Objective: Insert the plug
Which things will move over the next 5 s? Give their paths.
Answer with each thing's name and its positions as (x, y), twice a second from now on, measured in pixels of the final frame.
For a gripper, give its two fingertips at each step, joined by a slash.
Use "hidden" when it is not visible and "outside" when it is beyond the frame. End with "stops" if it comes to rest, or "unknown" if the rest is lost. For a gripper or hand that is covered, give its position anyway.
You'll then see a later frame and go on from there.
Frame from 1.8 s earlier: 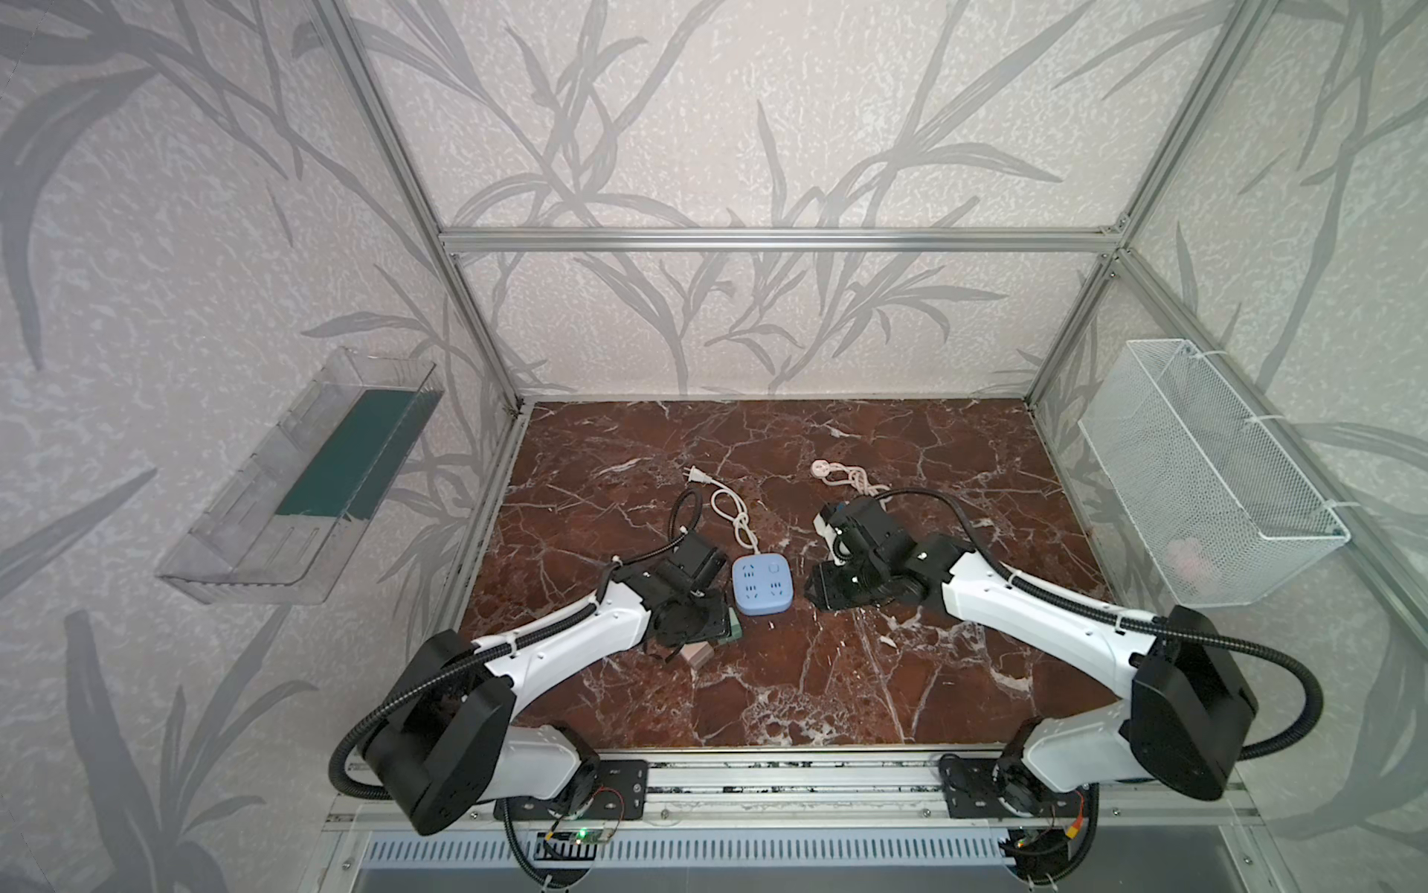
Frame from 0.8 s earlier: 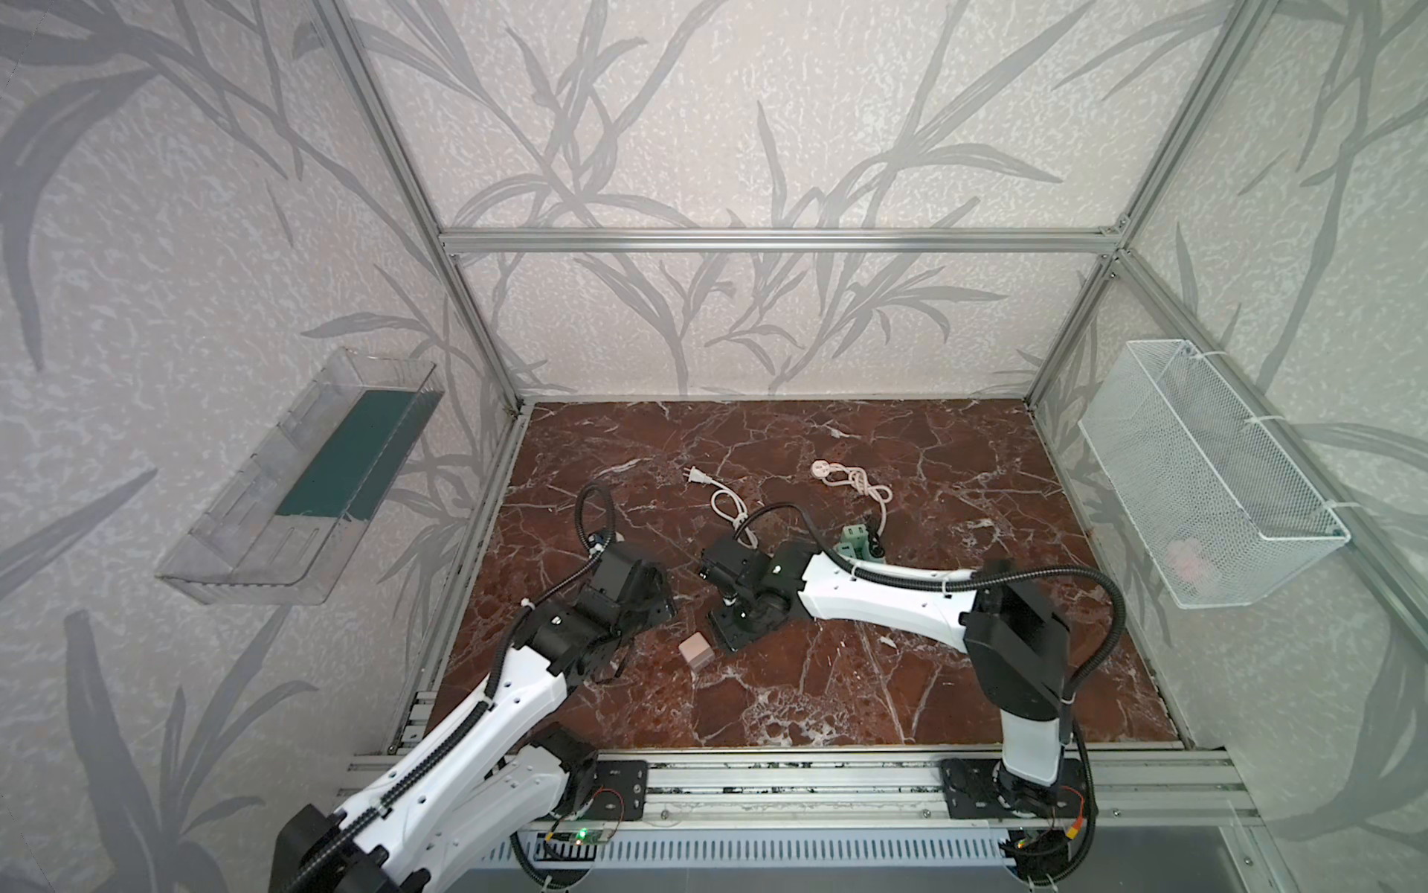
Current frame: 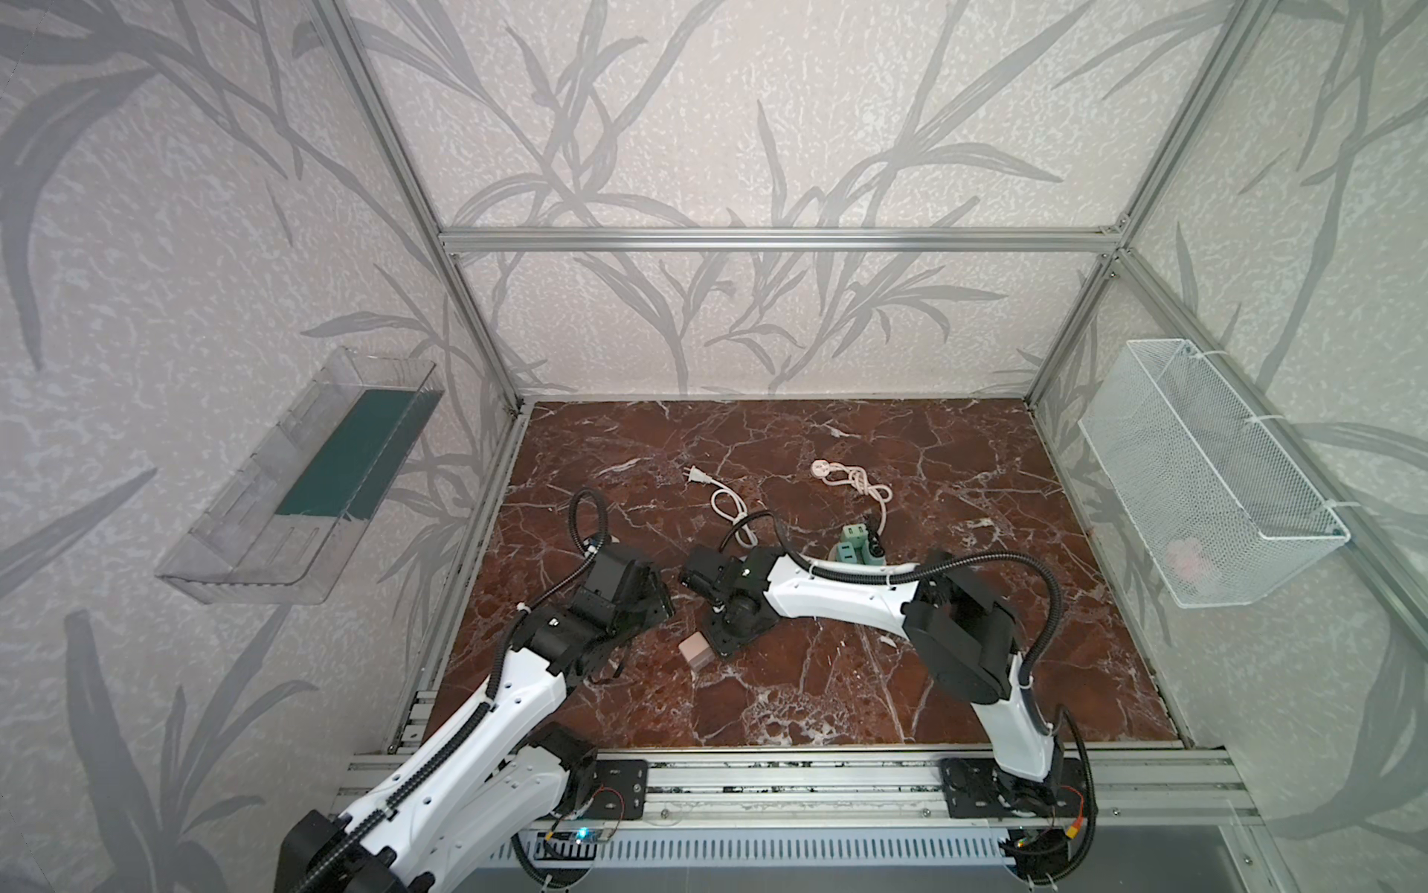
robot's left gripper: (634, 607)/(666, 590) (635, 607)/(668, 590) (649, 604)/(681, 590) (716, 576)/(740, 569) (731, 579)/(750, 574) (743, 590)/(761, 586) (744, 590)/(759, 587) (751, 580)/(760, 579) (754, 572)/(761, 573) (765, 580)/(771, 582) (770, 580)/(775, 582)
robot's right gripper: (716, 647)/(743, 629) (713, 642)/(737, 626) (738, 636)/(758, 621) (758, 616)/(775, 596) (752, 607)/(769, 586) (748, 603)/(765, 582) (746, 602)/(763, 581) (745, 605)/(761, 584) (760, 582)/(786, 554) (783, 577)/(790, 565) (780, 588)/(783, 581)

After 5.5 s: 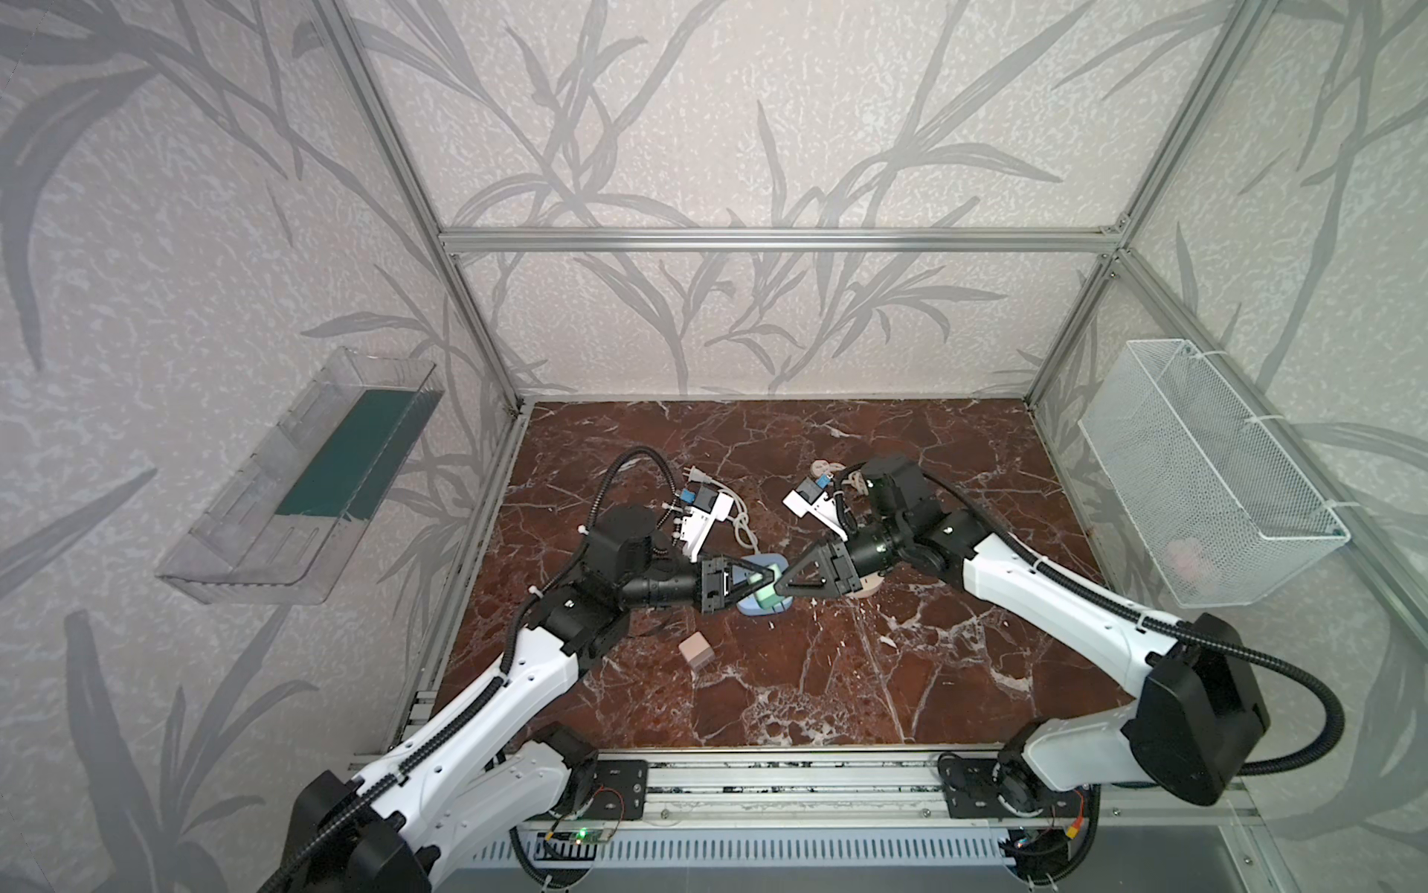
green plug: (765, 589) (753, 562) (759, 534) (761, 522) (758, 516) (755, 513) (768, 551) (771, 572) (774, 592) (776, 607) (776, 607)
robot's left gripper: (769, 576)/(774, 579) (740, 544)/(760, 548) (732, 550)/(749, 547) (740, 532)/(751, 529) (747, 527)/(753, 525) (751, 524)/(754, 522) (757, 557)/(764, 560) (758, 581)/(767, 589) (765, 608)/(773, 618) stops
robot's right gripper: (775, 591)/(775, 587) (762, 569)/(765, 567) (770, 531)/(774, 531) (770, 530)/(774, 531) (768, 524)/(771, 526) (761, 522)/(765, 524) (764, 500)/(785, 501) (798, 536)/(825, 538) (785, 573)/(815, 581) (768, 591)/(796, 600) (760, 599)/(785, 610)

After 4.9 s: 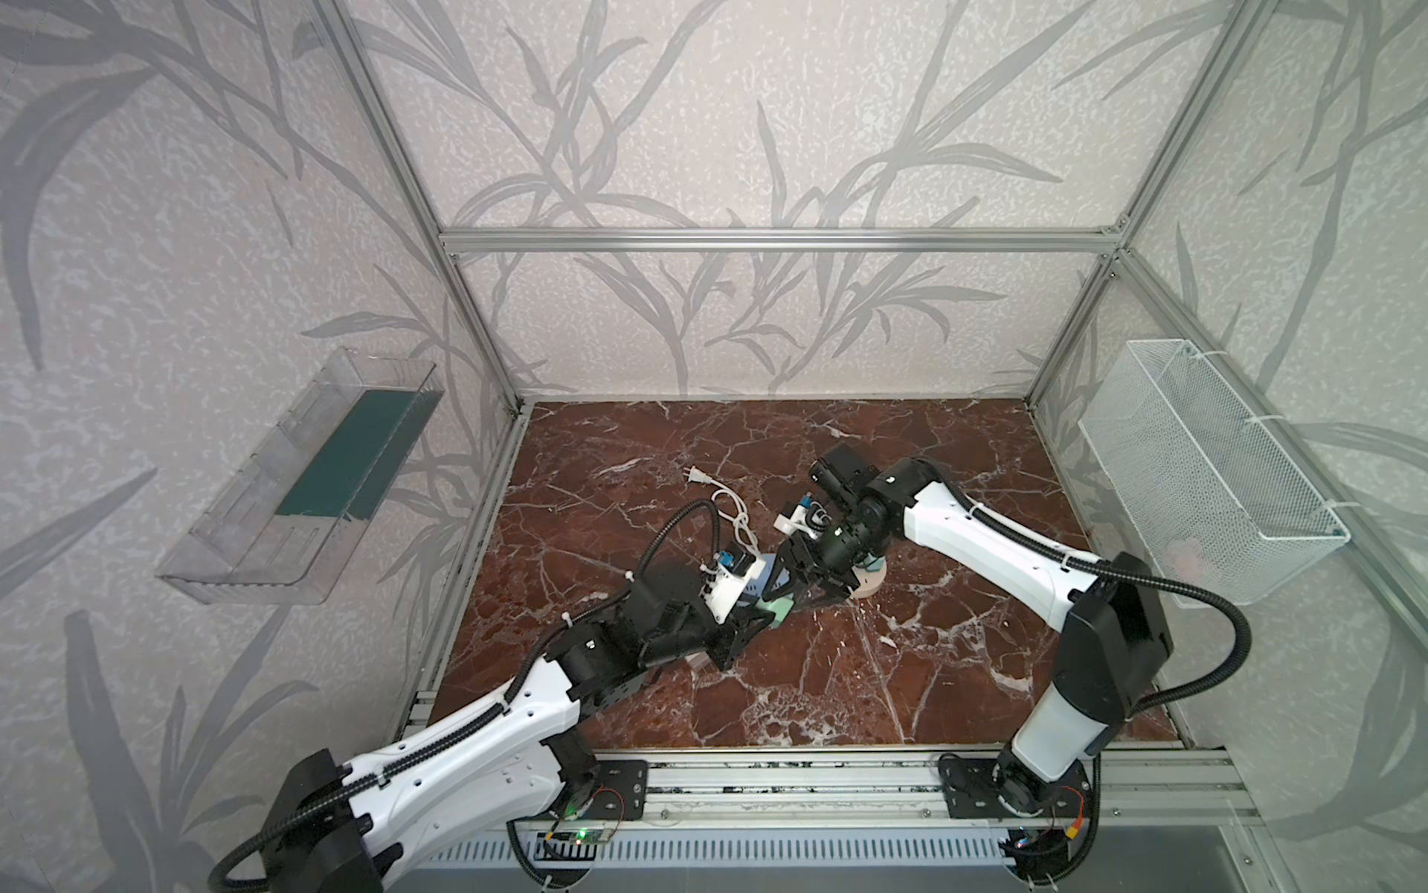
green plug: (776, 607) (776, 607) (781, 584) (785, 536) hidden hidden hidden hidden hidden hidden hidden
robot's left gripper: (765, 608)/(773, 618) (765, 608)/(773, 618) (680, 531)/(740, 545) (612, 534)/(663, 516) (610, 549)/(658, 525) stops
robot's right gripper: (763, 599)/(790, 609) (761, 602)/(779, 610) (769, 577)/(789, 582) (767, 509)/(791, 508) (748, 522)/(771, 520) (742, 539)/(766, 539) (736, 558)/(760, 556) stops

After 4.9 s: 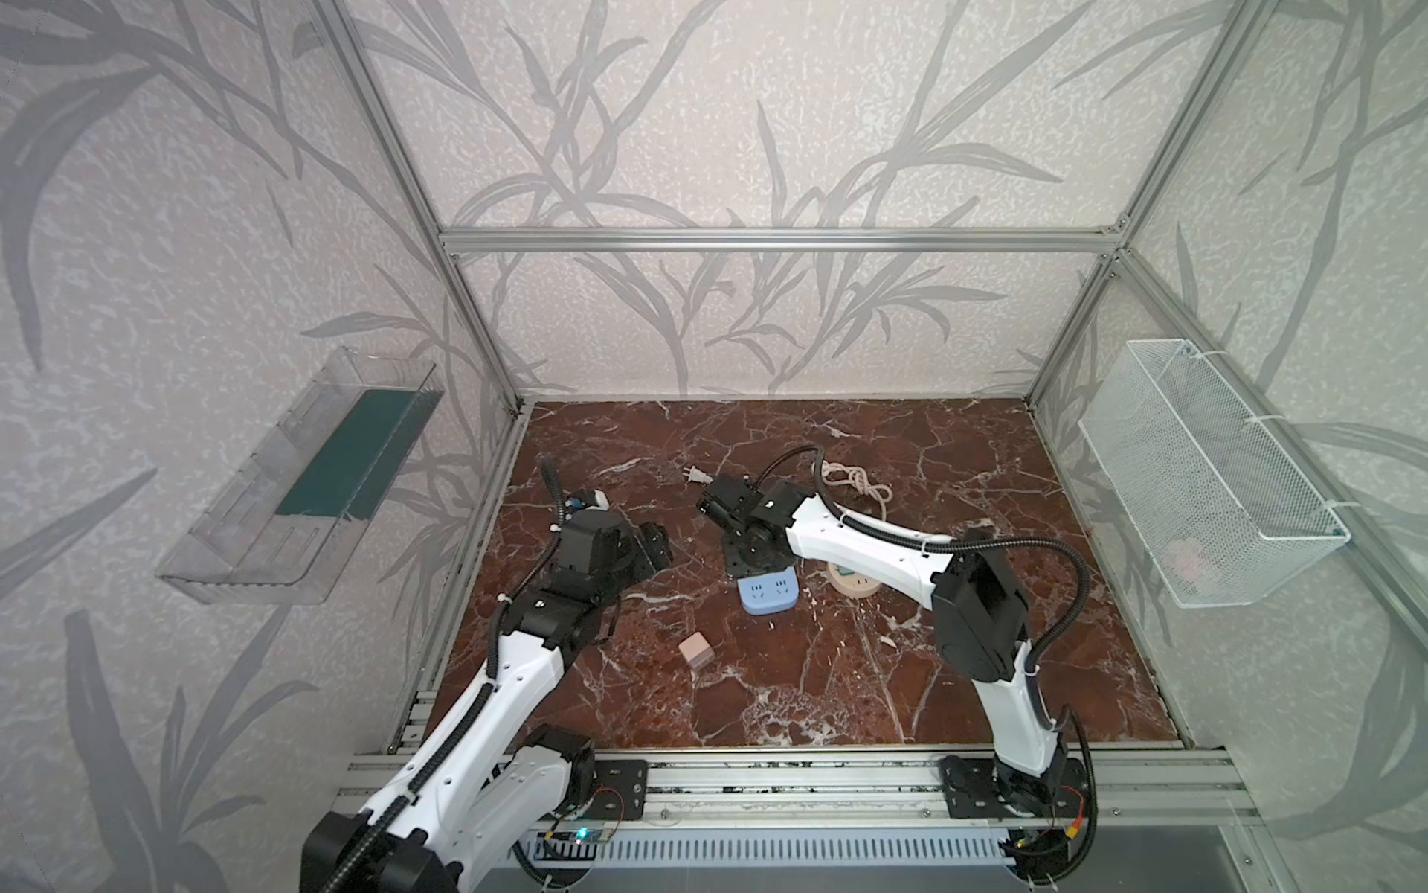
robot's left gripper: (618, 554)/(663, 532) (618, 555)/(664, 532) (620, 557)/(665, 535) (620, 557)/(665, 534) (620, 557)/(665, 535) (620, 557)/(665, 534) (620, 558)/(665, 536) (620, 561)/(665, 538) (619, 561)/(665, 538) (630, 586)/(673, 561) (662, 658)/(698, 636)
robot's right gripper: (739, 563)/(762, 559) (741, 562)/(764, 558) (742, 564)/(765, 559) (743, 564)/(765, 559) (743, 565)/(765, 560) (743, 573)/(765, 567) (742, 574)/(764, 568) (745, 574)/(768, 569) (753, 554)/(783, 547) (750, 542)/(786, 533) (766, 540)/(801, 533)

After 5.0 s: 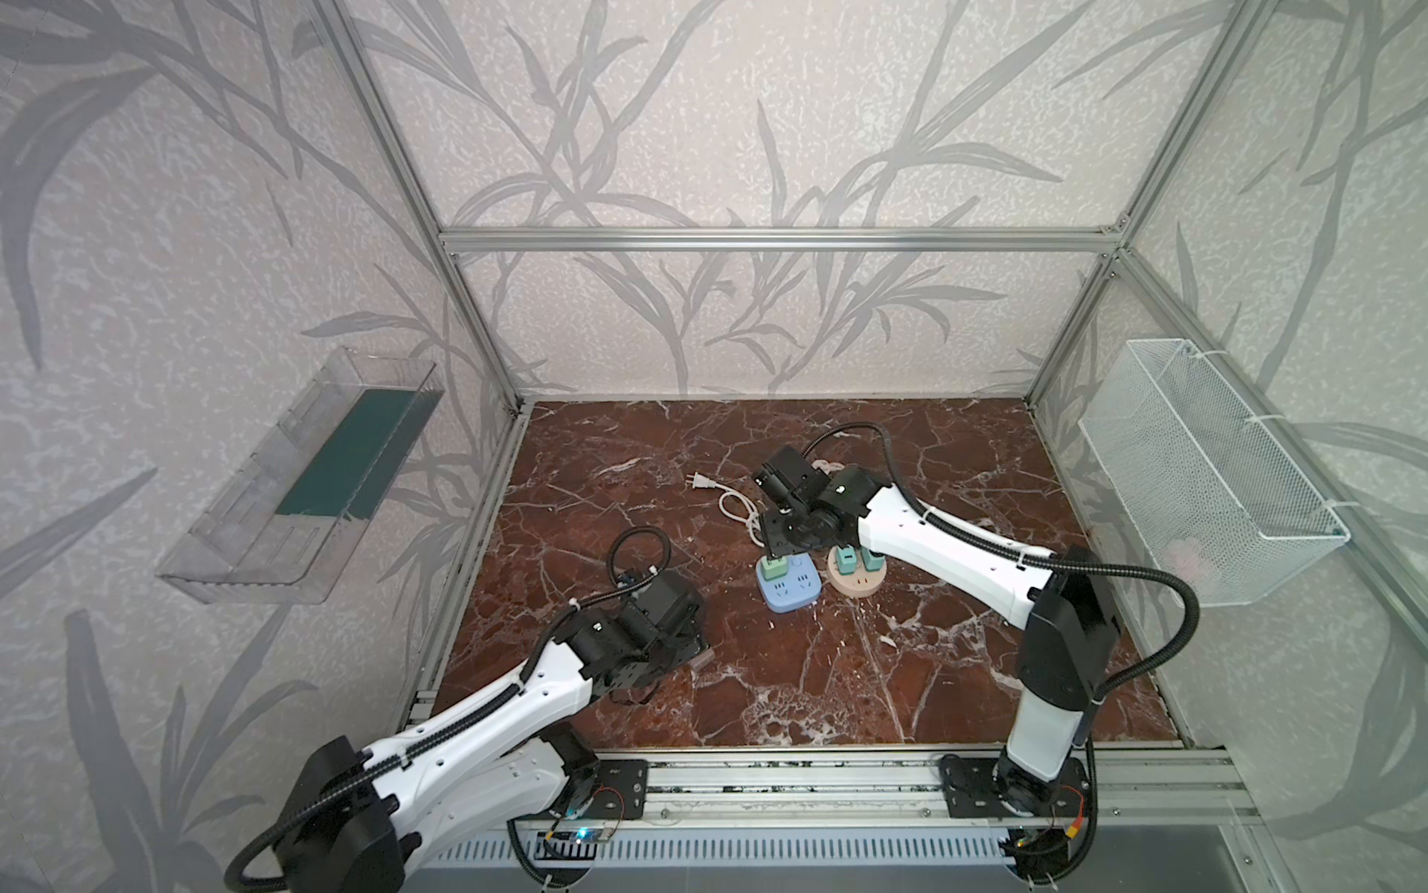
pink plug: (696, 650) (696, 650) (701, 645) hidden hidden hidden hidden hidden (730, 569) (739, 549) (747, 547)
robot's left gripper: (661, 657)/(699, 634) (675, 655)/(709, 635) (692, 634)/(728, 619) (693, 617)/(732, 612) (694, 641)/(731, 638) (698, 648)/(730, 646) (703, 653)/(731, 653) (701, 639)/(722, 641) (719, 571)/(739, 581) (731, 548)/(748, 563) (742, 542)/(758, 558)
robot's right gripper: (766, 540)/(802, 533) (767, 541)/(802, 535) (773, 542)/(808, 537) (775, 544)/(808, 539) (771, 546)/(802, 542) (767, 554)/(796, 551) (767, 556)/(795, 556) (769, 566)/(796, 568) (762, 565)/(791, 573) (749, 537)/(777, 548) (747, 533)/(775, 546)

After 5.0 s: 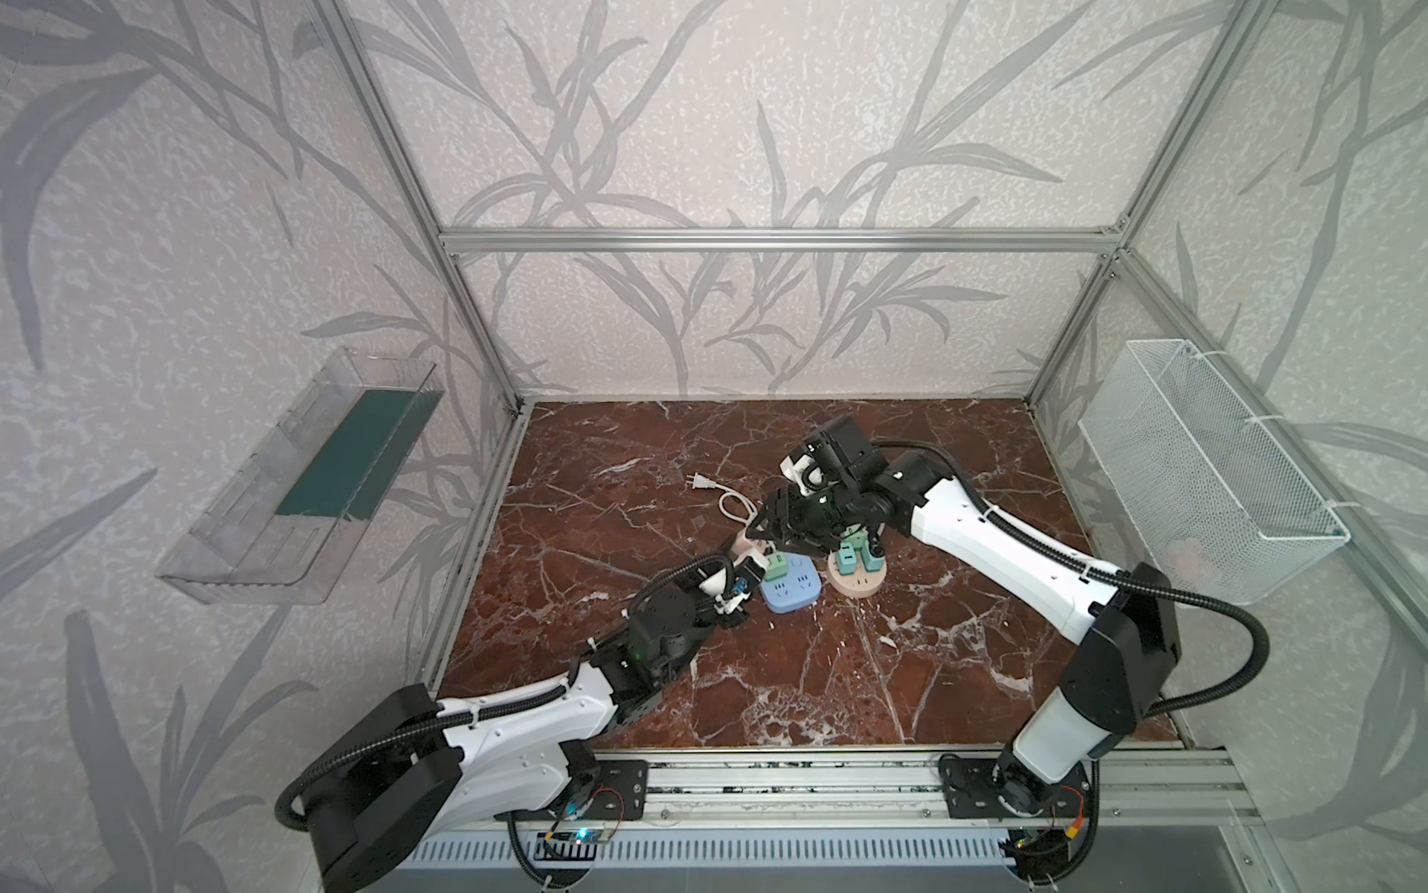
pink plug: (747, 547) (750, 548) (752, 551) (750, 551) (747, 547) (741, 547) (754, 558) (801, 549) (819, 549) (823, 556) (816, 563)
robot's left gripper: (742, 542)/(758, 558) (743, 544)/(759, 560) (743, 546)/(758, 563) (742, 545)/(756, 561) (737, 541)/(752, 556) (732, 542)/(746, 557) (711, 525)/(758, 563) (689, 507)/(751, 534) (679, 511)/(739, 529) (649, 528)/(706, 529) (652, 533)/(708, 534)
robot's right gripper: (747, 533)/(775, 546) (744, 529)/(771, 543) (736, 538)/(761, 551) (734, 539)/(758, 551) (728, 536)/(750, 550) (729, 536)/(745, 548) (741, 544)/(758, 556) (796, 537)/(813, 547) (814, 529)/(835, 527) (811, 550)/(832, 545) (800, 560)/(820, 553)

